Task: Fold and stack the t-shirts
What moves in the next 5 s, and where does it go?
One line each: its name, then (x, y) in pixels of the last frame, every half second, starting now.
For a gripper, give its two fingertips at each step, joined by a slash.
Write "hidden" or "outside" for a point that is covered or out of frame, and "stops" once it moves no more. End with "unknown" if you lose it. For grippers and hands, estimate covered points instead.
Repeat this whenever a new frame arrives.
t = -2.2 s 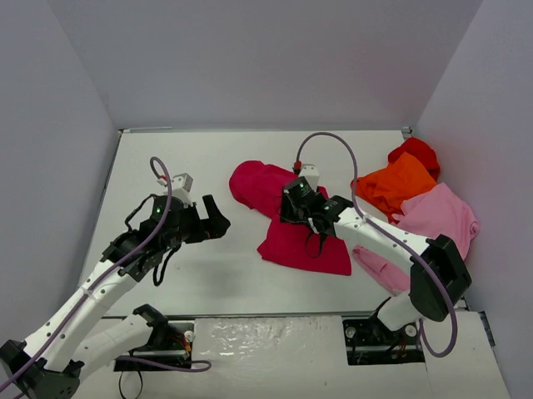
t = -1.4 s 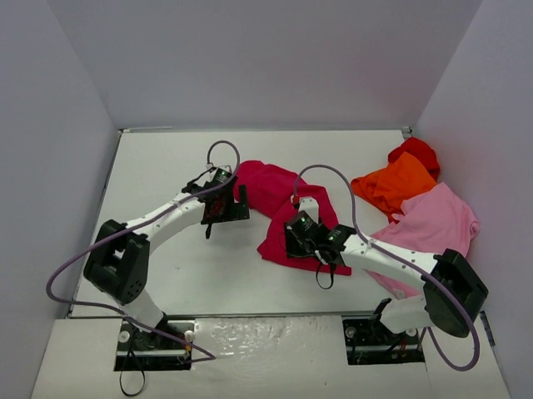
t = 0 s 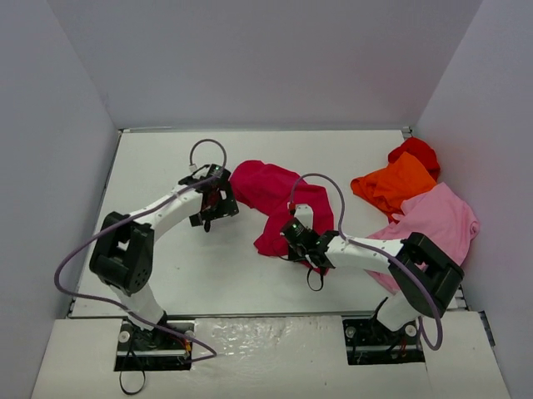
crimson t-shirt: (286, 216) (286, 216) (286, 216) (286, 216) (287, 216) (288, 216) (290, 217) (292, 217) (281, 213) (251, 206) (241, 181)
left gripper: (227, 184)/(199, 192) (230, 172)/(206, 188) (228, 168)/(206, 184) (224, 173)/(201, 190) (233, 166)/(217, 178) (236, 176)/(233, 178) (241, 174)/(237, 175) (246, 171)/(242, 173) (226, 167)/(222, 170) (182, 161)/(179, 163) (135, 160)/(132, 163)
right gripper: (293, 256)/(298, 256) (293, 258)/(297, 258) (294, 258)/(298, 258) (294, 259)/(298, 259) (296, 260)/(300, 260) (297, 262)/(301, 262) (298, 264)/(302, 264) (300, 266)/(304, 266) (304, 254)/(308, 254) (323, 199)/(327, 201) (362, 141)/(364, 144)

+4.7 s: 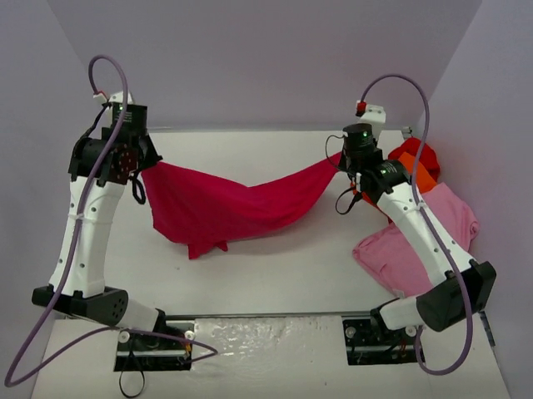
crimson t-shirt: (234, 204) (247, 160) (238, 206) (243, 199) (249, 192) stops
left gripper: (159, 159)/(156, 161) (114, 160)/(111, 164) (121, 163)/(118, 167) (154, 171)/(146, 175) (154, 136)/(124, 144) (186, 152)/(155, 161) (228, 204)/(193, 207) (234, 215)/(198, 215) (230, 215)/(199, 214) (224, 215)/(202, 214) (212, 215)/(208, 215)
right gripper: (341, 158)/(343, 160) (381, 126)/(383, 130) (379, 135)/(382, 138) (348, 154)/(353, 156) (328, 134)/(361, 139) (313, 167)/(348, 170) (310, 186)/(342, 188) (311, 189)/(342, 191) (311, 191)/(342, 193) (312, 194)/(342, 196) (312, 197)/(342, 199)

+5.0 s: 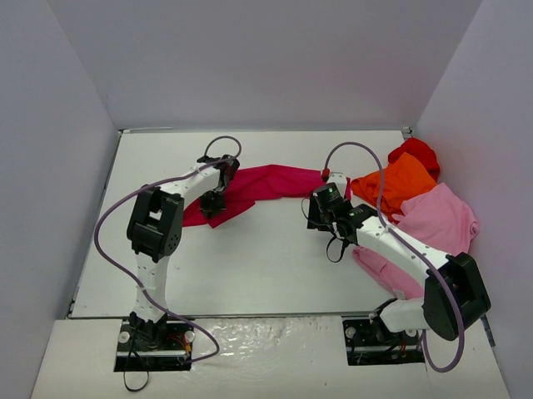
crimson t-shirt: (250, 192) (249, 194) (247, 196) (245, 199) (244, 199) (244, 200) (247, 199) (252, 187) (257, 190) (256, 197) (253, 204)
left gripper: (212, 215)/(208, 215) (209, 213)/(205, 212) (205, 211)/(202, 210) (200, 210)/(197, 208) (199, 209)/(196, 208) (199, 210)/(196, 208) (193, 193)/(190, 192) (167, 170)/(164, 171) (160, 171)/(156, 171) (164, 176)/(161, 176) (172, 181)/(168, 182)
right gripper: (312, 197)/(342, 199) (319, 195)/(339, 197) (322, 191)/(336, 193) (319, 184)/(334, 187) (316, 186)/(329, 188) (317, 188)/(323, 189) (324, 163)/(328, 165) (350, 132)/(355, 134) (353, 144)/(357, 145) (331, 155)/(343, 157) (299, 164)/(322, 165)

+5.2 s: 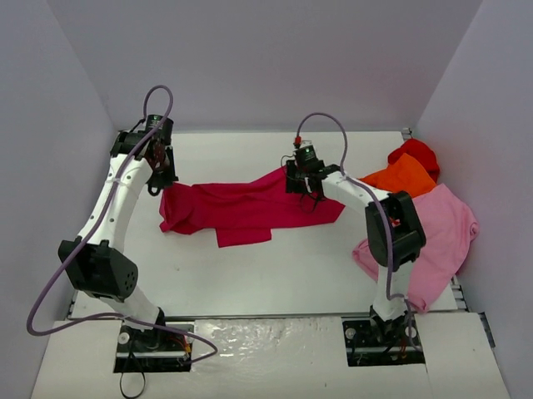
crimson t-shirt: (252, 206) (252, 205) (252, 205) (252, 205) (253, 206) (253, 203) (251, 213) (244, 248) (254, 254) (265, 238) (254, 218)
left gripper: (174, 183)/(171, 184) (176, 187)/(172, 188) (176, 187)/(173, 188) (176, 188)/(173, 189) (176, 190)/(172, 191) (170, 185)/(166, 187) (136, 191)/(132, 193) (78, 228)/(73, 229) (99, 209)/(95, 211) (159, 163)/(156, 166) (177, 143)/(174, 145)
right gripper: (288, 167)/(316, 168) (295, 173)/(319, 176) (301, 173)/(323, 176) (301, 179)/(315, 181) (302, 183)/(308, 184) (313, 170)/(317, 172) (354, 156)/(357, 159) (415, 176)/(417, 181) (410, 175)/(411, 180) (365, 161)/(367, 165) (336, 150)/(340, 152)

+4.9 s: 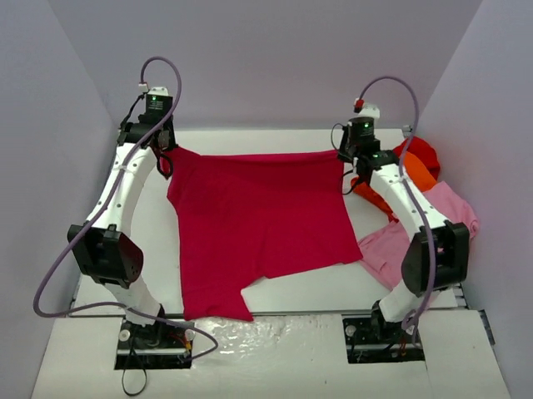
crimson t-shirt: (255, 221) (251, 206) (253, 202) (255, 199) (255, 199) (255, 199) stops
left gripper: (175, 147)/(172, 149) (184, 130)/(180, 132) (181, 134)/(170, 137) (178, 141)/(160, 144) (173, 163)/(147, 168) (176, 180)/(148, 185) (177, 187)/(149, 192) (177, 189)/(150, 194) (179, 191)/(151, 196) (179, 194)/(152, 199) (179, 197)/(152, 201)
right gripper: (339, 153)/(342, 155) (326, 139)/(331, 141) (320, 139)/(337, 142) (307, 149)/(334, 152) (245, 221)/(271, 215) (228, 252)/(253, 245) (224, 266)/(235, 263) (220, 255)/(233, 251) (216, 236)/(239, 229) (215, 228)/(242, 221) (217, 228)/(242, 222)

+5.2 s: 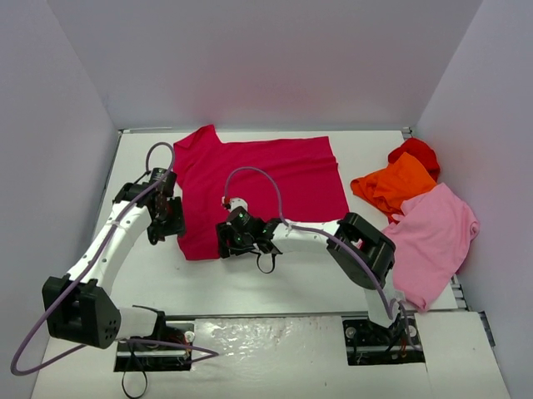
crimson t-shirt: (256, 195) (256, 195) (256, 195) (256, 195) (256, 195) (255, 198) (255, 202) (255, 204) (256, 206) stops
left gripper: (179, 198)/(152, 202) (179, 198)/(152, 202) (179, 199)/(152, 203) (179, 199)/(152, 203) (179, 199)/(152, 203) (179, 199)/(153, 203) (180, 201)/(153, 205) (179, 201)/(152, 206) (178, 202)/(152, 206) (175, 201)/(148, 205) (170, 199)/(142, 203)
right gripper: (218, 229)/(242, 223) (220, 225)/(241, 220) (227, 227)/(240, 222) (224, 231)/(236, 228) (227, 246)/(231, 245) (218, 271)/(223, 269) (203, 275)/(215, 270) (208, 261)/(227, 254) (229, 281)/(238, 277) (224, 272)/(234, 265) (197, 239)/(220, 225)

